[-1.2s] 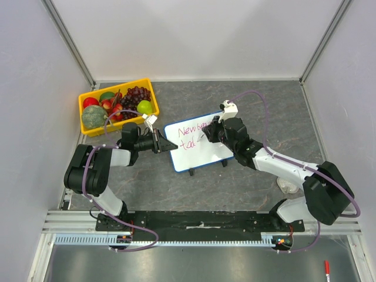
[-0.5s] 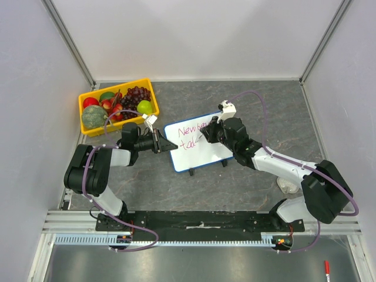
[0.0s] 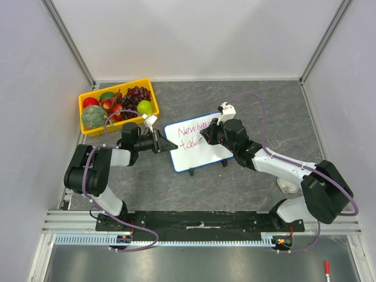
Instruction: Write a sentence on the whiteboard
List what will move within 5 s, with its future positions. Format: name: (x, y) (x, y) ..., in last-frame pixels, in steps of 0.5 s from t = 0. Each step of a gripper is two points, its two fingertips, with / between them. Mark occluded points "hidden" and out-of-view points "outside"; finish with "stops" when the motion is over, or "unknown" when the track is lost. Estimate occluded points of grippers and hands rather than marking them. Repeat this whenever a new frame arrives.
white marker with magenta cap: (207, 132) (207, 132) (209, 128) (209, 131) (210, 133) (211, 128) (212, 130) (213, 132) (214, 128) (214, 127) (214, 131)
robot's right gripper: (203, 131)/(204, 131) (204, 130)/(205, 130) (205, 126)/(205, 126) (205, 129)/(206, 129) (206, 130)/(207, 130) (206, 125)/(207, 125) (207, 126)/(208, 125) (210, 130)/(210, 130) (211, 126)/(211, 126) (210, 124)/(211, 124) (211, 128)/(212, 128)

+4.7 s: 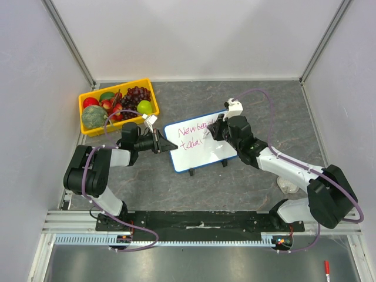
white marker with magenta cap: (213, 128) (214, 133) (213, 136) (215, 132) (217, 129) (219, 129) (223, 126) (226, 137) (228, 158) (230, 176) (224, 177)
robot's left gripper: (176, 147)/(177, 147) (176, 147)/(177, 147) (176, 147)/(177, 147) (176, 147)/(177, 147) (176, 147)/(177, 147) (176, 147)/(177, 147) (176, 147)/(177, 147) (173, 146)/(176, 146) (157, 137)/(168, 138) (153, 125)/(164, 127) (159, 126)/(169, 130)
robot's right gripper: (211, 126)/(211, 126) (211, 130)/(212, 130) (210, 135)/(210, 135) (210, 131)/(210, 131) (215, 127)/(215, 127) (215, 128)/(216, 128) (219, 123)/(220, 123) (222, 135)/(223, 135) (227, 154)/(227, 154) (228, 177)/(229, 177) (223, 177)/(238, 180)

